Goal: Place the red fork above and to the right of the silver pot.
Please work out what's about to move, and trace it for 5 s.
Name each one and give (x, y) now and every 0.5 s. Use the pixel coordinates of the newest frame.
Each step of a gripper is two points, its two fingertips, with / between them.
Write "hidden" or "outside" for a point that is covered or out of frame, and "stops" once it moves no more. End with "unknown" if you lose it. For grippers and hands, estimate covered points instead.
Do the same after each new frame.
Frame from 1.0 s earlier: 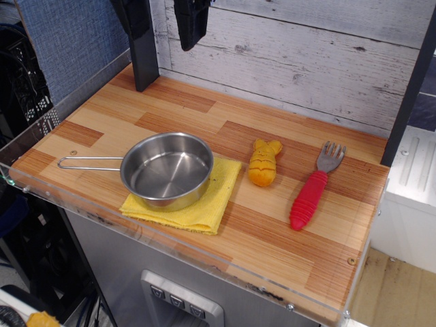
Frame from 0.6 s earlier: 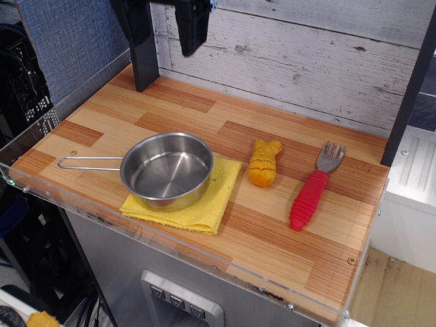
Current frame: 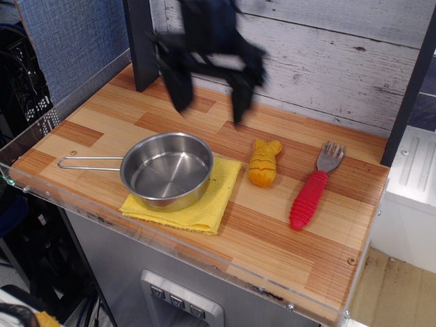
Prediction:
red-handled fork: (315, 185) (315, 185) (315, 185) (315, 185) (313, 185) (308, 186) (299, 189) (229, 117) (150, 84) (143, 88) (155, 110)
black robot gripper: (181, 111)/(238, 124) (253, 182)/(311, 203) (262, 186)/(317, 201) (267, 189)/(320, 202) (270, 196)/(322, 208) (274, 201)/(316, 211) (279, 204)/(306, 214) (212, 127)/(238, 135) (128, 93)/(151, 101) (124, 94)/(141, 103) (136, 117)/(153, 125)

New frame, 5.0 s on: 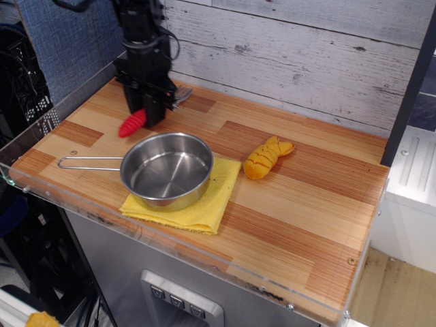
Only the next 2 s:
black robot gripper: (136, 117)/(153, 125) (139, 123)/(158, 131) (113, 131)/(151, 138) (123, 99)/(164, 110) (129, 79)/(172, 93)

